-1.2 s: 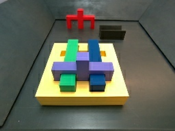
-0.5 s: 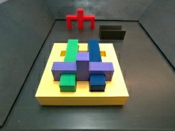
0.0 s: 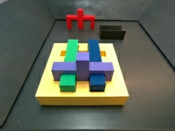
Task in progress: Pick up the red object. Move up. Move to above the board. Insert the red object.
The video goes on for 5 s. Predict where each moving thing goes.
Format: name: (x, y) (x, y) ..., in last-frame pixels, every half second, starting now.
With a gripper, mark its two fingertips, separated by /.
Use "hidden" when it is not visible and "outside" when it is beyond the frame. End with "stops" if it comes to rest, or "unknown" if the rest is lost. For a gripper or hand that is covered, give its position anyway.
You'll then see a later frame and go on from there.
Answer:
red three-pronged block: (80, 19) (80, 19) (80, 19) (80, 19) (80, 18) (81, 18) (82, 14) (82, 8) hidden hidden hidden
robot gripper: outside (74, 10)/(91, 10) (73, 15)/(89, 15) (75, 15)/(85, 15) (77, 14)/(84, 14) (78, 13)/(85, 13) (78, 9)/(86, 9) (77, 4)/(86, 4) outside outside outside

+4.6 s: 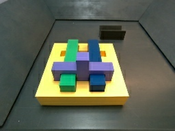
red three-pronged block: hidden hidden (83, 1) (81, 13) (84, 30) (85, 32) (85, 31) (84, 33) (84, 31) (83, 34) (82, 38)
robot gripper: outside outside outside (73, 9)/(89, 9) (77, 25)/(92, 24) (78, 27)/(92, 27) (78, 25)/(92, 25) (77, 27)/(91, 27) (77, 26)/(91, 26) (75, 29)/(89, 28) (75, 33)/(89, 32)

